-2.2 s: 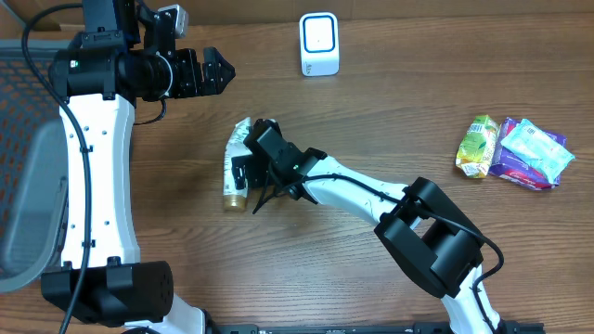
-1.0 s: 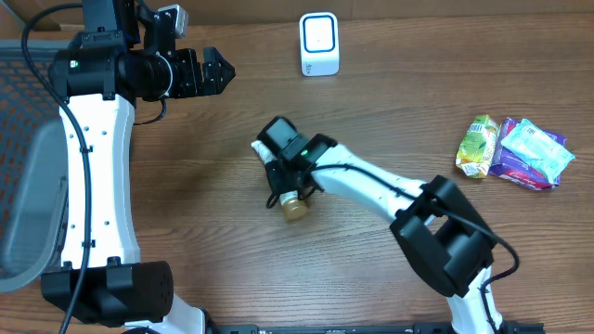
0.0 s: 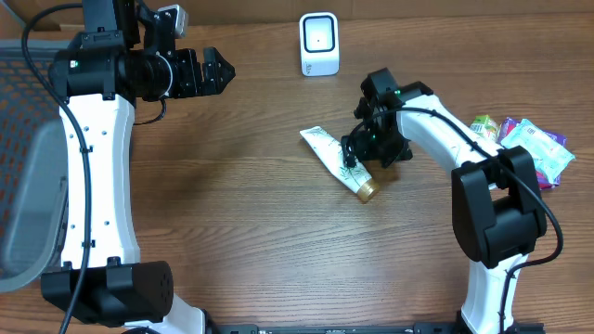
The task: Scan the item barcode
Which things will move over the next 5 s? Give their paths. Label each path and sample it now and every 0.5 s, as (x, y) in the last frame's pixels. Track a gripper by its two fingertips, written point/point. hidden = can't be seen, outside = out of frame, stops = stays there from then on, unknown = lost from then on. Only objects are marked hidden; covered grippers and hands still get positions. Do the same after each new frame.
white tube with gold cap: (339, 162) (338, 163) (337, 163) (336, 161) (316, 176) (328, 173) (336, 162) (333, 165) (333, 165) (336, 156) (336, 146)
right gripper: (349, 164)/(386, 162) (320, 190)/(351, 172) (326, 190)/(347, 171) (332, 186)/(346, 173) (316, 183)/(329, 174) (334, 174)/(343, 167) (365, 160)/(386, 158) (335, 163)/(348, 158) (336, 195)/(353, 191) (357, 178)/(375, 177) (354, 130)/(371, 136)

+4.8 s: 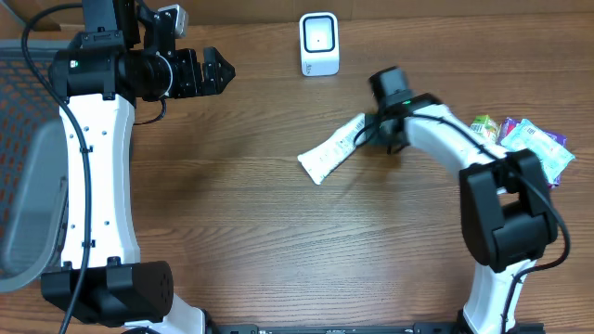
white tube with gold cap: (336, 148) (336, 145) (336, 145) (336, 145) (332, 141) (326, 136) (325, 135) (324, 134) (320, 128) (315, 129) (321, 160)
right gripper: (369, 139)/(384, 141) (331, 115)/(351, 128) (360, 106)/(366, 110) (339, 137)/(352, 130) (323, 151)/(340, 138) (313, 148)/(330, 136) (302, 141)/(325, 129) (301, 134)/(348, 115) (307, 135)/(357, 110) (313, 139)/(356, 109) (319, 167)/(344, 126)

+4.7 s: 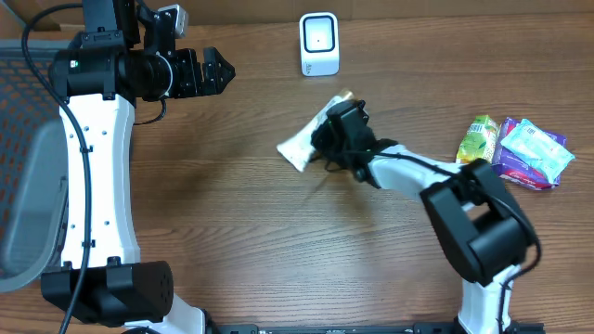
white tube with gold cap: (314, 132) (326, 179) (328, 184) (327, 179) (326, 174) (345, 160) (337, 161) (333, 161) (332, 161) (340, 138) (344, 119)
right gripper: (315, 140)/(355, 108) (322, 185)/(337, 138) (324, 191)/(338, 143) (326, 188)/(344, 141) (328, 184)/(350, 139) (346, 173)/(357, 158) (340, 170)/(347, 142) (332, 168)/(341, 148) (331, 169)/(338, 161) (338, 148)/(344, 149) (342, 135)/(347, 138)

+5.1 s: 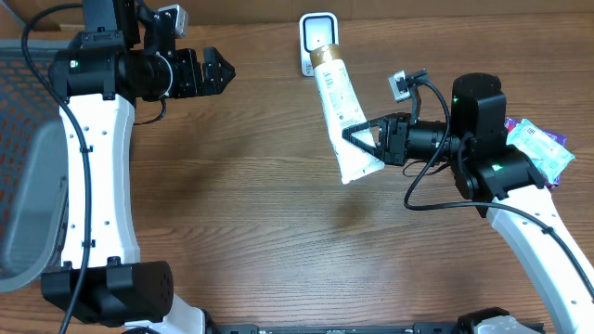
white tube with gold cap: (344, 116) (364, 73) (352, 26) (347, 20) (347, 24) (375, 35) (423, 51) (444, 118) (452, 140) stops
right gripper: (343, 133)/(348, 135) (356, 89)/(363, 93) (345, 37)/(355, 33) (345, 30)/(355, 24) (349, 35)/(359, 30) (374, 49)/(384, 45) (413, 68)/(424, 66) (432, 126)/(447, 125) (440, 145)/(458, 145) (438, 130)/(467, 135) (464, 112)/(471, 144)

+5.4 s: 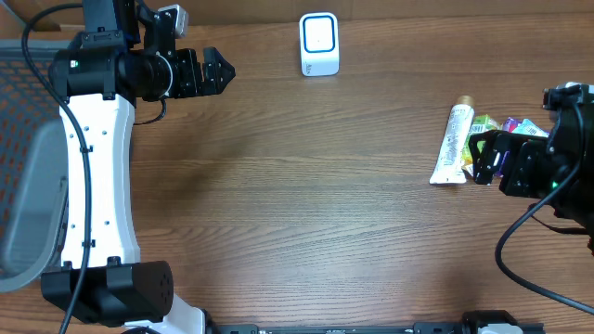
left gripper: (234, 69)/(234, 74) (234, 69)/(234, 74) (234, 69)/(234, 74) (234, 69)/(234, 74) (234, 69)/(234, 74) (232, 71)/(232, 77) (227, 77)/(228, 83) (192, 96)/(230, 113) (177, 146)/(235, 166) (181, 177)/(239, 195) (182, 185)/(239, 201)
right gripper: (471, 139)/(478, 179) (471, 117)/(481, 154) (440, 167)/(498, 159) (429, 191)/(482, 182) stops

